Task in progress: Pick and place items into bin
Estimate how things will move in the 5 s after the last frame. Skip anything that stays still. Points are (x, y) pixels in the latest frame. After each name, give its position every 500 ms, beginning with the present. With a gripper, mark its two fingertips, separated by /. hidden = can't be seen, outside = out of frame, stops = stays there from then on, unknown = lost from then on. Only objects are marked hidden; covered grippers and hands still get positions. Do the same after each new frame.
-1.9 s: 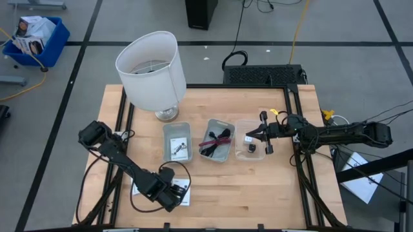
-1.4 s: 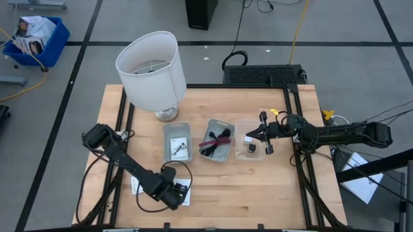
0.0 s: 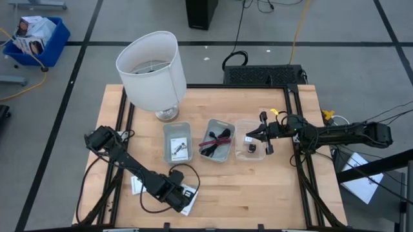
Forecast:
white booklet: (186, 200) (188, 181) (179, 146) (181, 145) (182, 146) (182, 146) (182, 148) (181, 149) (181, 150) stops
robot's left gripper: (179, 190)/(180, 191) (184, 172)/(184, 172) (170, 135)/(170, 136) (173, 138)/(173, 138) (174, 141)/(174, 142) (172, 140)/(176, 142) (168, 140)/(171, 141) (171, 153)/(172, 153) (173, 160)/(173, 160) (181, 159)/(181, 159) (187, 140)/(187, 140)

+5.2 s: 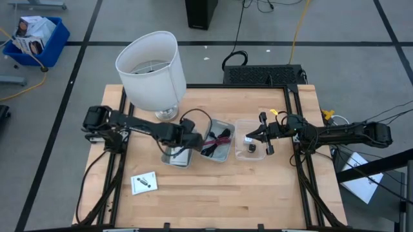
white booklet: (144, 183) (144, 183) (144, 183) (144, 183) (144, 183) (144, 183) (145, 183) (147, 185) (157, 185) (162, 186) (165, 187)
robot's left gripper: (191, 134)/(191, 134) (195, 133)/(195, 133) (193, 127)/(193, 127) (193, 127)/(193, 127) (180, 141)/(180, 141) (152, 163)/(155, 168) (146, 174)/(151, 181) (145, 173)/(150, 180) (160, 178)/(165, 184) (165, 175)/(169, 182) (154, 177)/(157, 185)

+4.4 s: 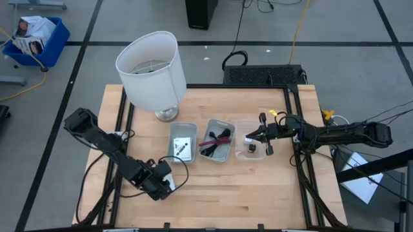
white booklet: (161, 186) (164, 186) (167, 187) (173, 178) (181, 161) (189, 144) (186, 141) (184, 146) stops
robot's left gripper: (166, 176)/(170, 183) (153, 176)/(157, 184) (156, 178)/(159, 184) (163, 179)/(163, 179) (170, 175)/(170, 175) (180, 146)/(181, 146) (176, 143)/(176, 143) (174, 147)/(175, 147) (177, 144)/(181, 146) (201, 173)/(201, 173) (208, 162)/(208, 162)

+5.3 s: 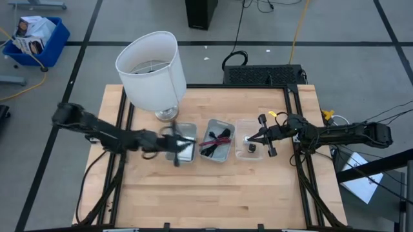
robot's left gripper: (198, 143)/(198, 143) (172, 136)/(172, 136) (168, 138)/(168, 138) (169, 138)/(169, 138) (163, 138)/(163, 138) (158, 132)/(158, 132) (157, 133)/(157, 133) (160, 129)/(160, 129) (162, 134)/(162, 134) stops
robot's right gripper: (248, 139)/(248, 139) (251, 137)/(251, 137) (250, 137)/(250, 137) (251, 138)/(251, 138) (253, 138)/(253, 138) (258, 141)/(258, 141) (259, 145)/(259, 145) (261, 150)/(261, 150) (258, 150)/(258, 150) (255, 141)/(255, 141) (255, 141)/(255, 141)

